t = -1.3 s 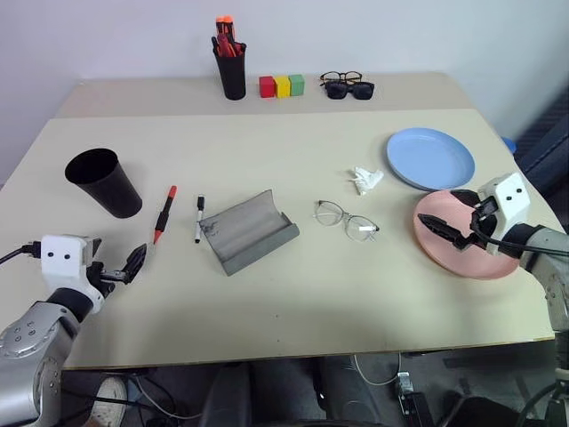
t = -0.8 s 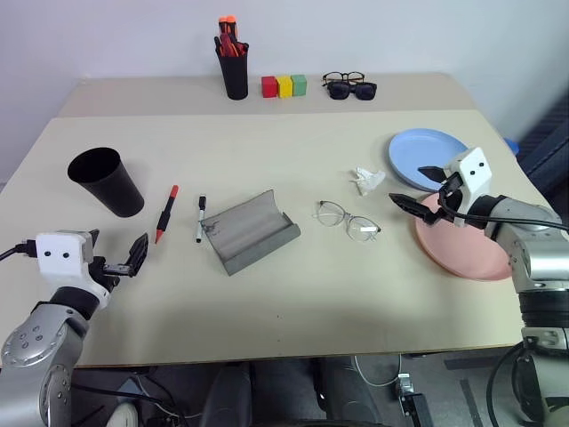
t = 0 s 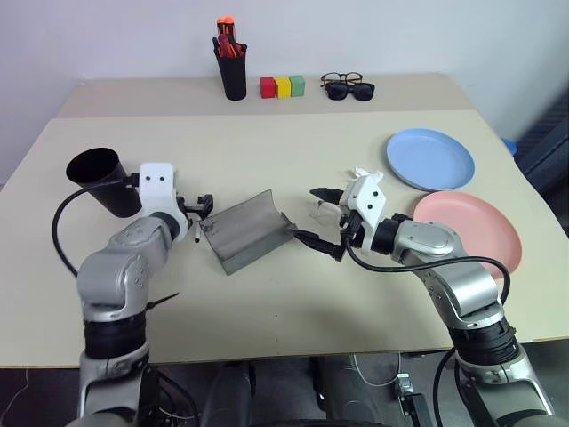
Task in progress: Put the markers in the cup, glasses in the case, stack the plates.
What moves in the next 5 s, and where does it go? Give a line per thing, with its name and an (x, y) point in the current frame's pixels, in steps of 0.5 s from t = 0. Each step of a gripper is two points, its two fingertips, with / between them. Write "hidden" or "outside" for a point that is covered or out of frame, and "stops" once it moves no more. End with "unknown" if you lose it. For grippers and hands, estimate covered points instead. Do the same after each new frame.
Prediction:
black and white marker: (199, 219) (151, 177) (103, 134) (69, 109) hidden hidden hidden (115, 183) (115, 183) hidden hidden
red and black marker: (164, 214) (164, 214) (164, 214) (164, 214) (164, 214) (164, 214) (164, 214) (162, 198) (72, 110) hidden hidden
left gripper: (174, 207)/(209, 206) (134, 165)/(158, 164) (93, 123)/(108, 122) (66, 100)/(73, 100) (75, 138)/(97, 138) (111, 134)/(155, 134) (139, 171)/(167, 171) (157, 193)/(164, 193) (69, 107)/(77, 107) (71, 120)/(84, 118) (143, 173)/(161, 185)
right gripper: (288, 230)/(309, 191) (261, 211)/(286, 169) (234, 191)/(262, 147) (212, 178)/(242, 134) (210, 182)/(240, 139) (211, 184)/(241, 140) (212, 189)/(241, 146) (212, 196)/(240, 152) (212, 203)/(238, 159) (212, 205)/(237, 161) (249, 211)/(271, 168)

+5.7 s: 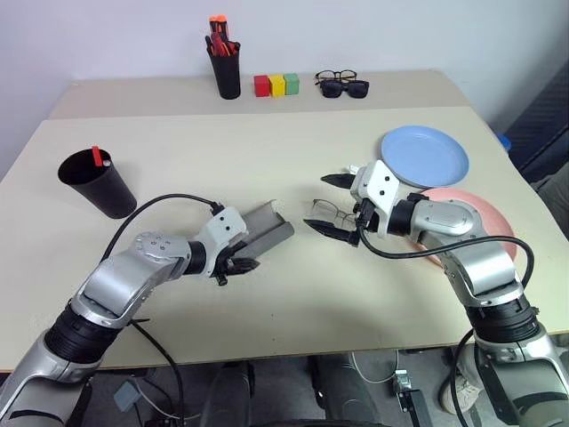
gray glasses case: (246, 236) (258, 223) (263, 232) (263, 232) (263, 232) (263, 232) (263, 232) (263, 232) (263, 232) (263, 232) (262, 237)
wire-rimmed clear glasses: (346, 221) (346, 221) (346, 221) (350, 213) (352, 211) (354, 209) (335, 207) (259, 218) (258, 243) (258, 243) (257, 247)
left gripper: (244, 243)/(260, 263) (255, 239)/(261, 252) (252, 226)/(257, 254) (227, 225)/(241, 249) (216, 229)/(232, 251) (227, 234)/(241, 258) (217, 233)/(232, 255) (181, 229)/(201, 247) (188, 219)/(208, 238) (229, 186)/(232, 188) (261, 198)/(264, 201)
right gripper: (302, 220)/(320, 179) (310, 224)/(328, 184) (328, 227)/(347, 193) (345, 208)/(349, 202) (344, 212)/(355, 204) (350, 213)/(357, 203) (335, 204)/(338, 199) (260, 216)/(263, 211) (261, 244)/(264, 238) (273, 241)/(283, 200) (311, 245)/(324, 206)

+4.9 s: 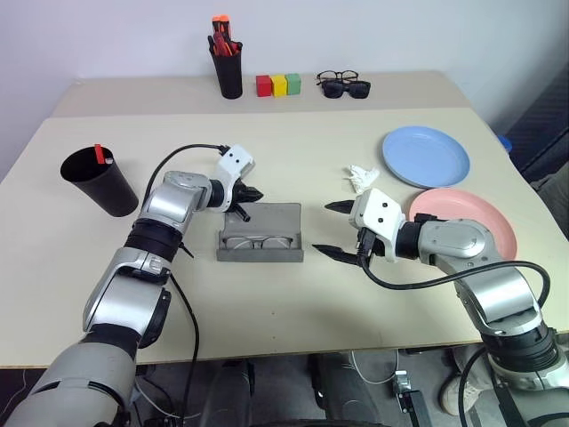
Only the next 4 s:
gray glasses case: (263, 232) (260, 256) (254, 276) (255, 283) stops
wire-rimmed clear glasses: (258, 243) (256, 266) (253, 275) hidden hidden hidden hidden hidden hidden
blue plate: (429, 158) (429, 158) (429, 158) (428, 158) (426, 150) (450, 147) (457, 219) (467, 235) (472, 239)
crumpled white tissue: (365, 180) (365, 180) (365, 180) (365, 180) (365, 180) (365, 180) (365, 180) (365, 178) (404, 172)
left gripper: (261, 193)/(264, 196) (259, 218)/(262, 222) (257, 242)/(260, 245) (255, 226)/(259, 229) (253, 208)/(257, 211) (250, 204)/(254, 207) (257, 203)/(262, 206) (245, 209)/(249, 211) (240, 208)/(243, 210)
right gripper: (311, 246)/(325, 206) (309, 243)/(324, 204) (322, 228)/(336, 193) (371, 190)/(389, 173) (392, 178)/(399, 169) (414, 178)/(421, 169) (388, 194)/(403, 176) (363, 187)/(372, 177) (401, 183)/(407, 176)

